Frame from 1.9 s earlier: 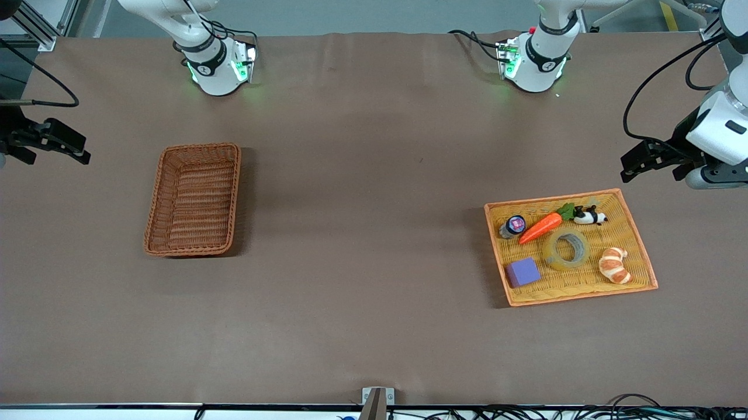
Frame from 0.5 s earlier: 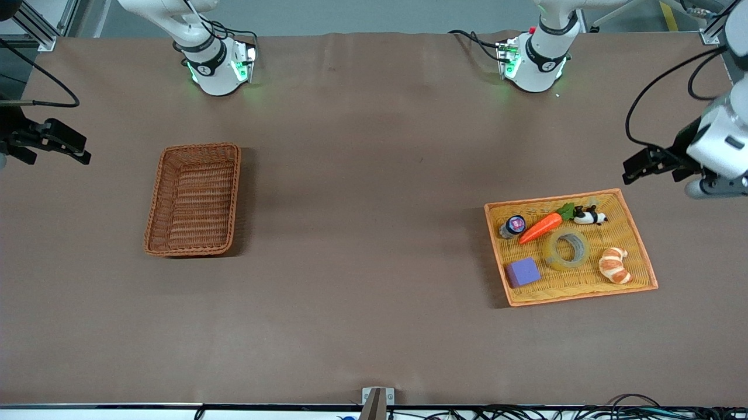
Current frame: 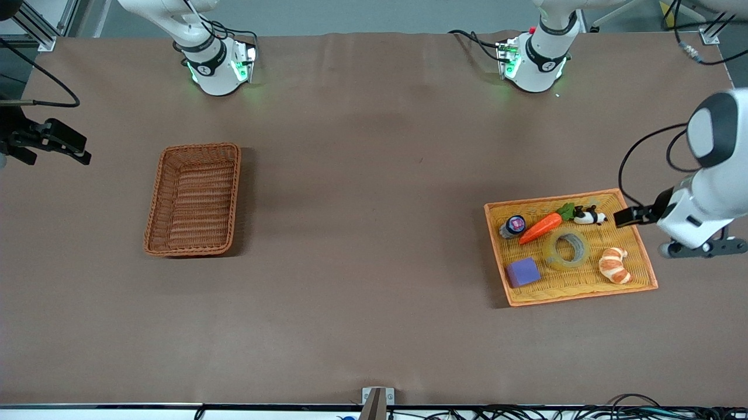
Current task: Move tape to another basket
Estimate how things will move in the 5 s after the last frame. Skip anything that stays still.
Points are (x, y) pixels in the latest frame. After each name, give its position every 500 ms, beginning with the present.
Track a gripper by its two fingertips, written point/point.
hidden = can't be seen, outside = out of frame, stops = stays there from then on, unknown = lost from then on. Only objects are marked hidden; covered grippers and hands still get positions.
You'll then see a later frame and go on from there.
yellowish tape roll: (566, 250) (566, 250) (566, 250) (566, 250) (566, 250) (566, 251) (568, 254) (519, 236) (432, 209) (367, 193) (349, 200)
robot's left gripper: (618, 225)/(659, 222) (585, 247)/(622, 245) (554, 246)/(587, 246) (562, 244)/(594, 242) (561, 242)/(591, 240) (563, 244)/(582, 243) (580, 251)/(587, 250) (565, 240)/(574, 241) (443, 214)/(451, 216) (375, 193)/(382, 196) (351, 208)/(357, 210)

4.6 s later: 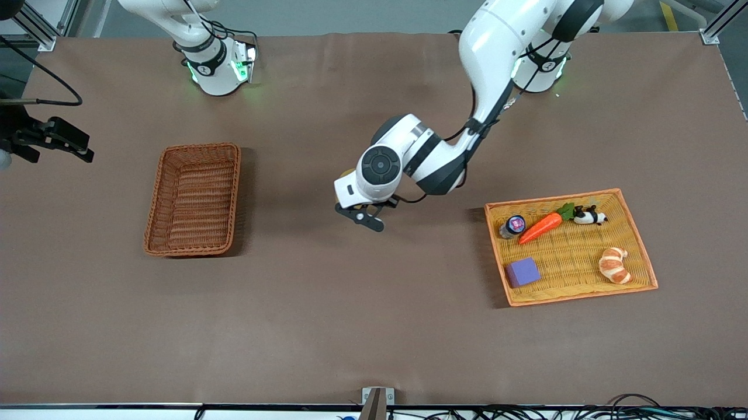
yellowish tape roll: (356, 190) (348, 203) (339, 215) (337, 218) (337, 218) (337, 218) (337, 218) (337, 218) (331, 221) (318, 228) (248, 221)
robot's left gripper: (366, 195)/(373, 198) (349, 210)/(355, 212) (336, 211)/(361, 221) (371, 219)/(407, 227) (460, 216)/(500, 219) (565, 194)/(611, 195) (617, 178)/(665, 174) (632, 176)/(678, 171) (627, 177)/(673, 173) (623, 167)/(670, 167) (624, 167)/(673, 167)
robot's right gripper: (40, 158)/(89, 157) (46, 158)/(95, 158) (62, 168)/(109, 167) (157, 197)/(198, 194) (260, 206)/(295, 205) (294, 213)/(325, 212) (309, 215)/(339, 215) (306, 224)/(333, 223) (317, 227)/(325, 227) (309, 230)/(317, 230) (224, 225)/(233, 225)

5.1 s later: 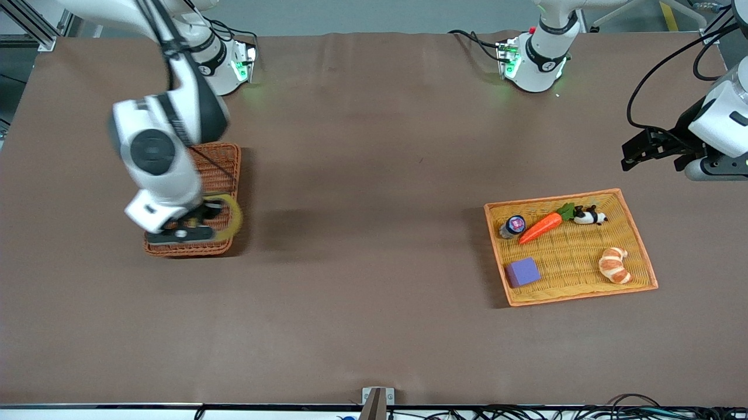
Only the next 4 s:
yellowish tape roll: (219, 217) (198, 205) (178, 192) (188, 195) (199, 198) stops
robot's right gripper: (193, 221)/(203, 221) (152, 199)/(162, 198) (153, 197)/(161, 196) (172, 202)/(180, 200) (180, 204)/(190, 202) (150, 213)/(183, 209) (106, 210)/(147, 206) (38, 180)/(90, 178) (30, 153)/(79, 154)

